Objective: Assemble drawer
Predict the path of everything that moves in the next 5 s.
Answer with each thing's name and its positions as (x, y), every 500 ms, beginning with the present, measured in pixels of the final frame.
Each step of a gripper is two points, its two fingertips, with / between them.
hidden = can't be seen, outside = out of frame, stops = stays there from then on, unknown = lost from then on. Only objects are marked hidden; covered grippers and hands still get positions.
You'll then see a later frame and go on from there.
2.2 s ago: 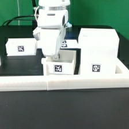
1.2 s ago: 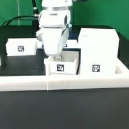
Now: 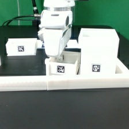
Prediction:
white drawer with knob: (63, 65) (65, 64) (66, 64) (66, 64) (67, 65) (67, 65) (68, 65) (69, 65) (72, 65) stops
white drawer cabinet housing: (98, 52) (98, 52) (98, 52) (98, 52) (98, 52) (99, 52) (100, 52) (101, 52) (103, 51) stops
gripper: (60, 60)/(61, 60) (62, 60)/(62, 59) (62, 60)/(63, 59) (62, 60)/(63, 60) (64, 61)/(65, 60) (65, 61)/(66, 61) (63, 62)/(63, 61) (65, 62)/(65, 61) (65, 62)/(65, 62) (65, 62)/(65, 62) (64, 62)/(64, 62)

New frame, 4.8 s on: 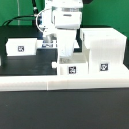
white drawer with knob: (72, 65) (72, 66) (72, 66) (72, 66) (73, 66) (74, 66) (75, 66) stops
gripper: (65, 62)/(65, 62) (64, 62)/(64, 62) (63, 62)/(63, 61) (64, 62)/(64, 61) (66, 62)/(66, 62) (65, 62)/(65, 62) (66, 62)/(66, 62) (67, 63)/(67, 61) (68, 62)/(67, 56) (62, 52)/(61, 45) (49, 52)/(48, 45)

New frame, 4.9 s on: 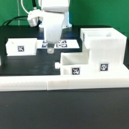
white drawer with knob: (75, 66) (76, 66) (77, 66) (78, 66) (78, 67) (79, 67) (82, 67) stops
gripper: (50, 51)/(50, 44) (46, 62)/(45, 53) (52, 66)/(52, 56) (54, 66)/(57, 56) (49, 67)/(50, 57) (56, 69)/(55, 58) (62, 68)/(62, 58) (55, 67)/(55, 57) (57, 68)/(57, 58) (57, 70)/(61, 60) (58, 70)/(60, 60)

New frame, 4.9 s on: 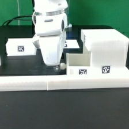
white drawer with knob: (82, 67) (82, 67) (82, 67) (82, 67) (82, 67) (82, 67) (82, 67) (82, 67) (90, 67) (95, 67) (96, 67)
gripper: (58, 70)/(60, 60) (58, 71)/(61, 61) (58, 71)/(60, 61) (54, 70)/(55, 60) (55, 70)/(55, 60) (64, 69)/(63, 59) (63, 70)/(63, 60) (63, 71)/(63, 61) (77, 74)/(75, 64) (76, 73)/(75, 63) (68, 66)/(69, 58)

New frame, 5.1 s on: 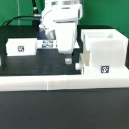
gripper: (68, 64)/(70, 57) (69, 57)/(71, 53) (69, 57)/(71, 53) (54, 52)/(61, 50) (45, 52)/(59, 50) (41, 43)/(61, 42) (37, 42)/(56, 41) (30, 36)/(49, 36) (30, 37)/(48, 36) (26, 43)/(42, 43) (26, 48)/(43, 47)

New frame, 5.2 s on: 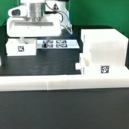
white drawer with knob: (22, 47) (22, 46) (22, 46) (31, 43) (37, 44) (38, 47) (47, 48) (53, 48) (58, 47) (63, 47) (65, 49)
gripper: (27, 48)/(43, 47) (33, 48)/(37, 48) (34, 48)/(35, 48) (43, 44)/(44, 44) (50, 44)/(51, 44) (46, 46)/(47, 46) (52, 46)/(53, 46) (52, 46)/(53, 46) (54, 46)/(54, 46) (58, 45)/(58, 45) (58, 47)/(58, 46)

